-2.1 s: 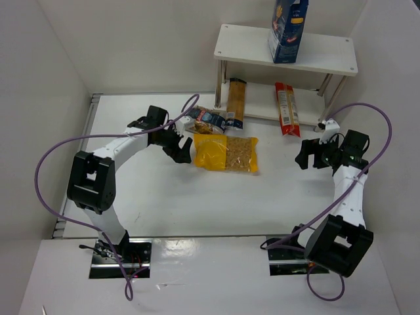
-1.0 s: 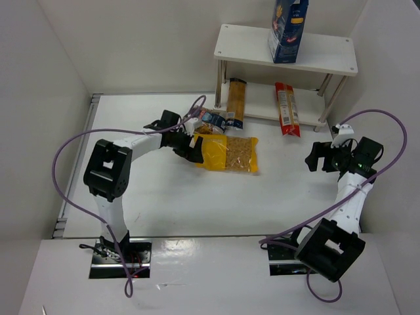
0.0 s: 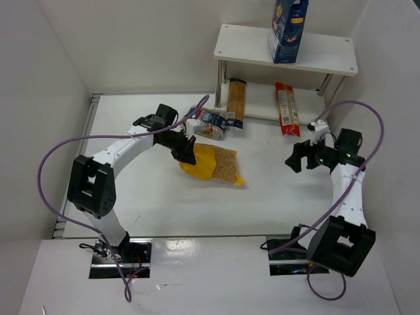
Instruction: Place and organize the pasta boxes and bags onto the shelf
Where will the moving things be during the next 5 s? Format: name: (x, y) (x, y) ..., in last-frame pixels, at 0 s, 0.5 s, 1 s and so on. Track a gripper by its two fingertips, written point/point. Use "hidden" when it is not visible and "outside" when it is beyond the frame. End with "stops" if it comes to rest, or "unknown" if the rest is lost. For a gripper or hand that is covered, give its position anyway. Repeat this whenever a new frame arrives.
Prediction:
yellow pasta bag: (211, 164) (211, 168) (209, 163) (203, 154) (194, 148) (189, 145) (188, 144) (191, 142) (213, 137) (234, 128) (249, 106)
robot's left gripper: (196, 163)/(196, 163) (198, 164)/(198, 164) (194, 157)/(194, 157) (184, 147)/(184, 147) (176, 141)/(176, 141) (177, 142)/(177, 142) (176, 142)/(176, 142) (172, 137)/(175, 144) (136, 137)/(149, 145) (104, 150)/(125, 155) (99, 159)/(121, 162)
robot's right gripper: (286, 161)/(302, 154) (247, 175)/(254, 159) (230, 169)/(237, 150) (215, 163)/(222, 143) (211, 161)/(218, 140) (210, 157)/(218, 136) (203, 151)/(203, 150) (213, 144)/(213, 142) (245, 133)/(246, 131) (252, 129)/(254, 128) (271, 100)/(273, 98)

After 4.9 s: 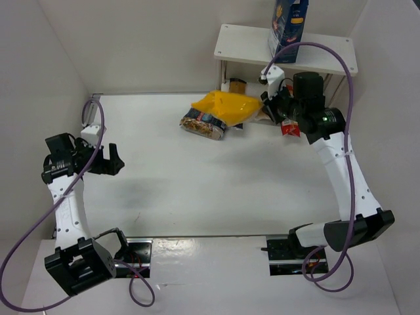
yellow pasta bag: (243, 110) (267, 96) (290, 84) (314, 60) (334, 60) (354, 71) (354, 62) (348, 54) (344, 50) (340, 47) (316, 49)
blue Barilla pasta box: (288, 28) (288, 28) (288, 28) (288, 28) (288, 28) (288, 28) (288, 28) (288, 28) (287, 28) (285, 28) (270, 26)
robot's left gripper: (102, 160)/(123, 163) (98, 158)/(120, 162) (98, 157)/(120, 160) (98, 156)/(120, 159) (98, 155)/(119, 158) (98, 152)/(119, 155) (98, 151)/(119, 155) (95, 152)/(117, 155) (93, 152)/(115, 155) stops
robot's right gripper: (264, 109)/(265, 107) (293, 90)/(295, 88) (315, 84)/(318, 83) (342, 64)/(346, 63) (362, 62)/(366, 61) (380, 72)/(384, 72) (378, 63)/(382, 62) (373, 53)/(376, 52) (368, 49)/(372, 48) (362, 47)/(366, 46) (339, 44)/(342, 43)

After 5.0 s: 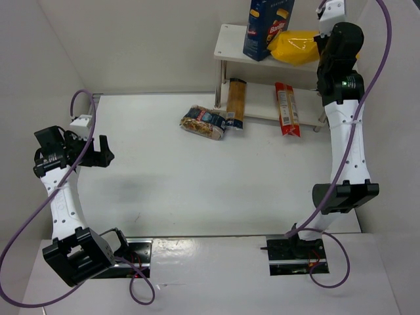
yellow pasta bag: (314, 49) (321, 54) (327, 53) (331, 45) (337, 36) (334, 37) (332, 40) (330, 42) (326, 45) stops
robot's right gripper: (339, 44)/(342, 43) (345, 50)/(348, 49) (353, 50)/(356, 49) (354, 43)/(357, 43) (364, 28)/(367, 28) (356, 34)/(359, 34) (353, 36)/(356, 35) (349, 37)/(352, 36) (338, 44)/(355, 38) (329, 56)/(353, 45) (307, 81)/(334, 68)

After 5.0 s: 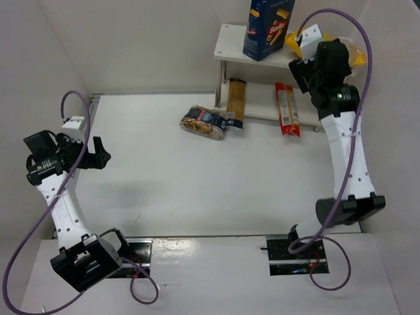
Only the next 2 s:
robot's left gripper: (87, 153)/(109, 155) (88, 154)/(111, 156) (90, 161)/(112, 161) (86, 159)/(109, 160) (85, 159)/(109, 160)
robot's right gripper: (309, 77)/(336, 64) (269, 154)/(287, 143) (266, 162)/(283, 156) stops

